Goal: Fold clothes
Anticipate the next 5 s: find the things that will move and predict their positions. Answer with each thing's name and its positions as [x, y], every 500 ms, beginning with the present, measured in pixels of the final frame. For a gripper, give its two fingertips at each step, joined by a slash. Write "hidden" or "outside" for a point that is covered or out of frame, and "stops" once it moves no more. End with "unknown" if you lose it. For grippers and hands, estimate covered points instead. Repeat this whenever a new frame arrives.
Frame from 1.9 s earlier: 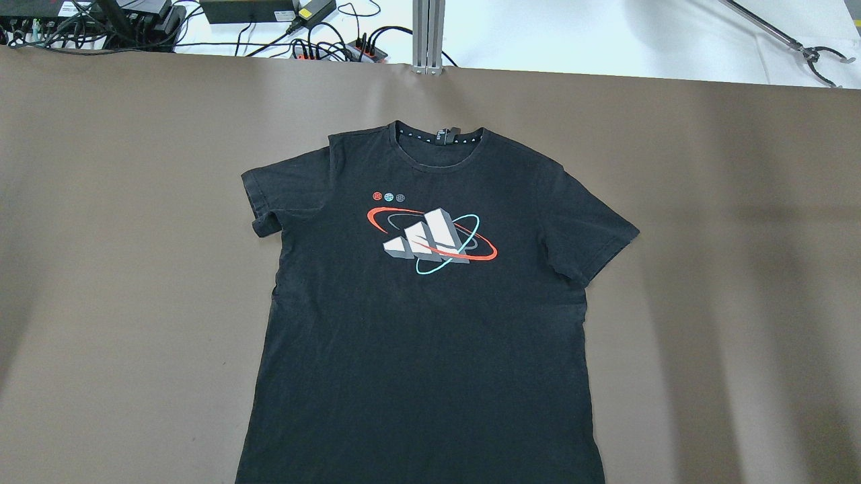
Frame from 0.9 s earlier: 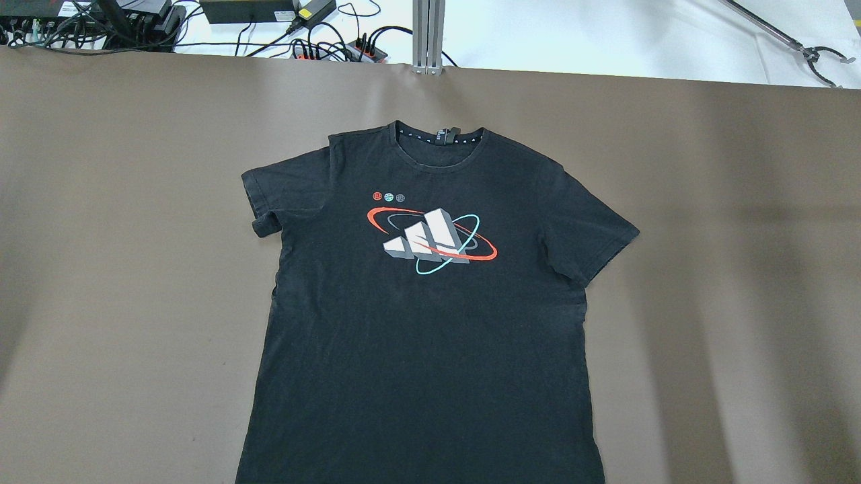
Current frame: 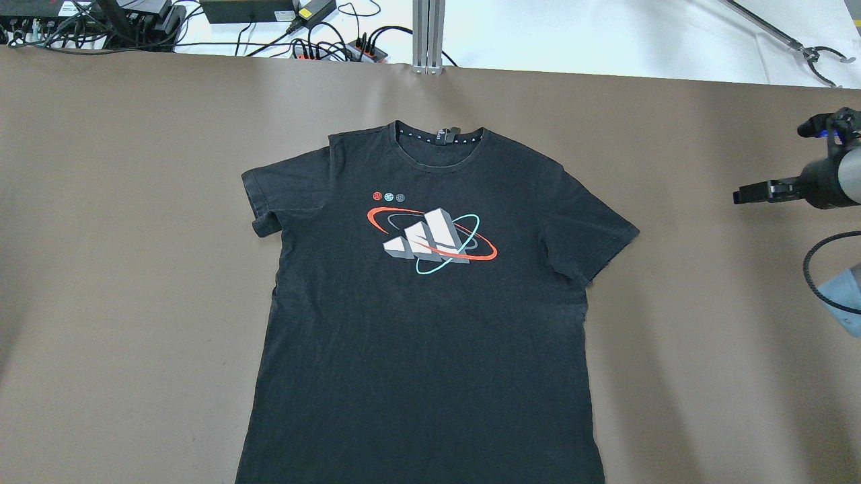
robot's left gripper: outside outside outside outside outside outside outside outside outside outside outside/[37, 148]
robot's right gripper: [731, 199]/[775, 196] [652, 214]/[687, 214] [626, 230]/[657, 231] [625, 231]/[649, 232] [628, 224]/[628, 224] [579, 228]/[579, 228] [529, 219]/[529, 219] [509, 207]/[509, 207] [493, 230]/[511, 231] [513, 251]/[554, 252] [541, 278]/[582, 280]

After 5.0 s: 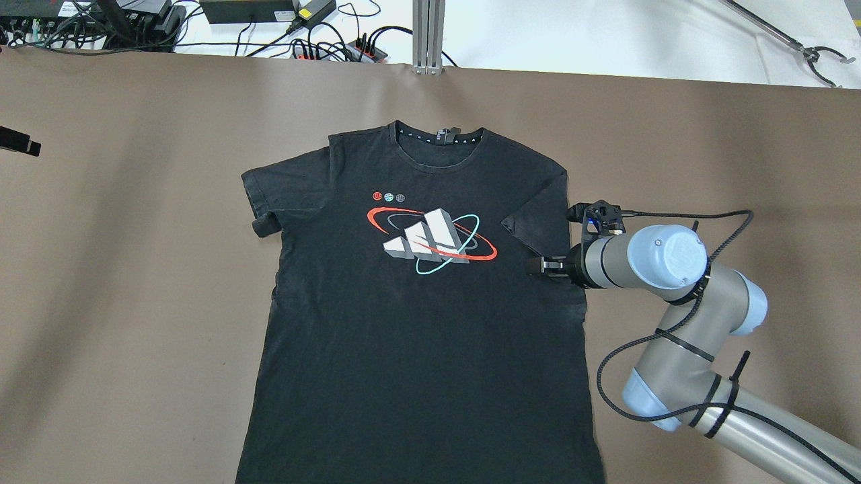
robot's left gripper: outside/[35, 149] [86, 128]/[131, 132] [175, 141]/[212, 145] [208, 160]/[236, 163] [226, 177]/[249, 181] [242, 178]/[252, 179] [263, 165]/[263, 165] [314, 184]/[314, 184] [354, 183]/[354, 183] [374, 195]/[374, 195] [367, 202]/[385, 199]
robot's right gripper: [539, 277]/[580, 279] [576, 301]/[620, 303] [579, 304]/[623, 306] stops

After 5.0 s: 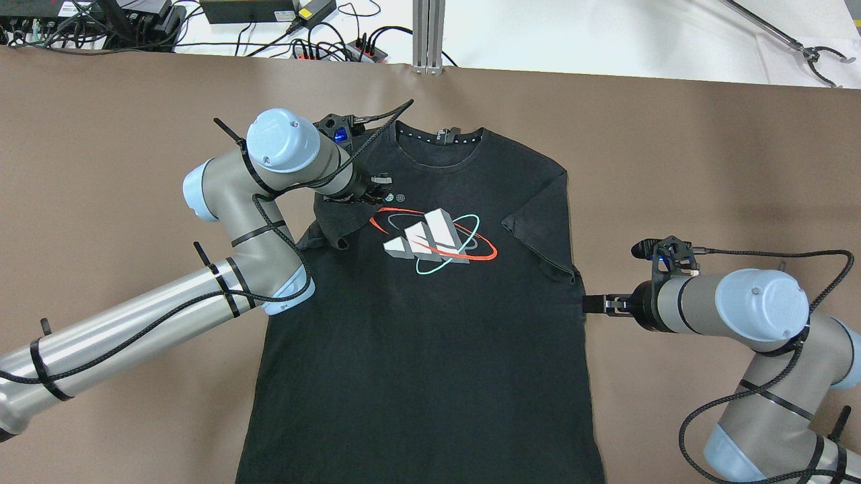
robot's left gripper: [368, 202]/[384, 199] [329, 251]/[371, 245] [326, 282]/[368, 276] [282, 338]/[329, 332] [274, 363]/[322, 355] [272, 365]/[320, 357] [270, 370]/[319, 361] [263, 383]/[312, 373] [238, 440]/[285, 426] [223, 481]/[260, 470] outside
robot's right gripper: [583, 306]/[627, 309] [579, 296]/[623, 303] [577, 301]/[620, 313] [574, 372]/[618, 393] [573, 477]/outside outside outside outside stops

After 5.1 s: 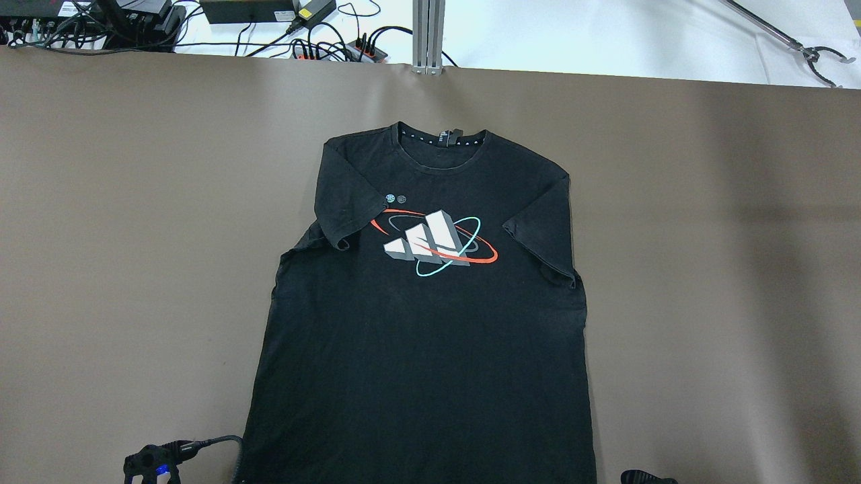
black printed t-shirt: [429, 319] [429, 319] [427, 320] [424, 324] [426, 315] [427, 288] [434, 251] [429, 242] [425, 234] [423, 229] [422, 224]
robot's left gripper: outside outside outside outside [245, 441]/[246, 441] [250, 321]/[251, 321] [229, 273]/[231, 272] [223, 258]/[224, 257] [240, 202]/[241, 202] [264, 165]/[265, 165] [263, 159]/[264, 158]
robot's right gripper: outside outside outside outside [577, 430]/[578, 430] [612, 309]/[612, 309] [648, 254]/[649, 255] [626, 210]/[627, 210] [605, 170]/[605, 170] [590, 164]/[590, 164] [577, 155]/[577, 155]

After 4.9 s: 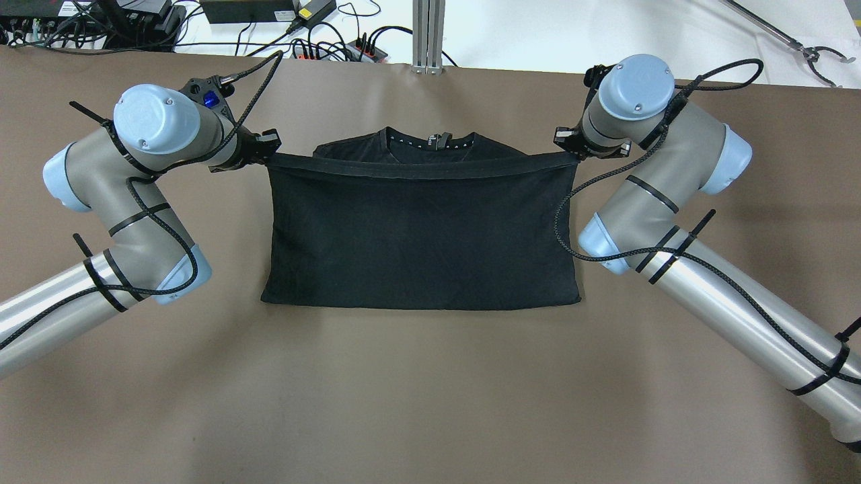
black printed t-shirt: [422, 225] [422, 223] [422, 222] [422, 222] [422, 222] [422, 222] [422, 222] [422, 222] [434, 231] [464, 303] [480, 364]
robot's left gripper: [265, 160]/[265, 159] [264, 153]/[269, 151] [263, 147]/[279, 141] [266, 146]/[282, 139] [268, 143]/[284, 137] [268, 141]/[284, 135] [269, 140]/[285, 134] [277, 137]/[293, 131] [284, 135]/[300, 128] [286, 135]/[302, 128] [288, 143]/[304, 137]
robot's right gripper: [579, 157]/[579, 157] [568, 149]/[581, 151] [554, 158]/[578, 166] [560, 254]/[586, 261] [557, 285]/[582, 294] [557, 279]/[581, 290] [556, 282]/[579, 294] [574, 292]/[575, 293] [581, 335]/[582, 335] [576, 460]/[576, 460] outside

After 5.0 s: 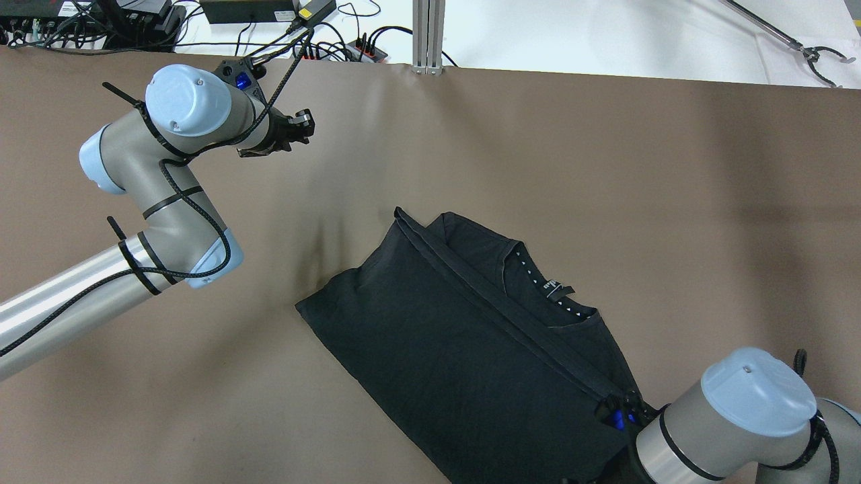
black printed t-shirt: [480, 364] [480, 364] [480, 364] [480, 364] [480, 364] [480, 364] [453, 340] [429, 316] [427, 291] [426, 278] [425, 276]
robot's left gripper: [288, 143]/[304, 136] [288, 194]/[307, 185] [289, 275]/[321, 258] [296, 308]/[327, 291] [288, 317]/[318, 302] [302, 316]/[309, 313] [272, 264]/[273, 264] [328, 171]/[330, 171] [361, 127]/[362, 127] [372, 119]/[373, 118] [365, 113]/[383, 106]
robot's right gripper: outside outside [532, 431]/[583, 455] [533, 417]/[582, 441] [533, 410]/[582, 435] [533, 408]/[582, 433] [525, 381]/[572, 405] [521, 351]/[566, 375] [520, 342]/[565, 367] [521, 339]/[566, 363] [493, 325]/[539, 346]

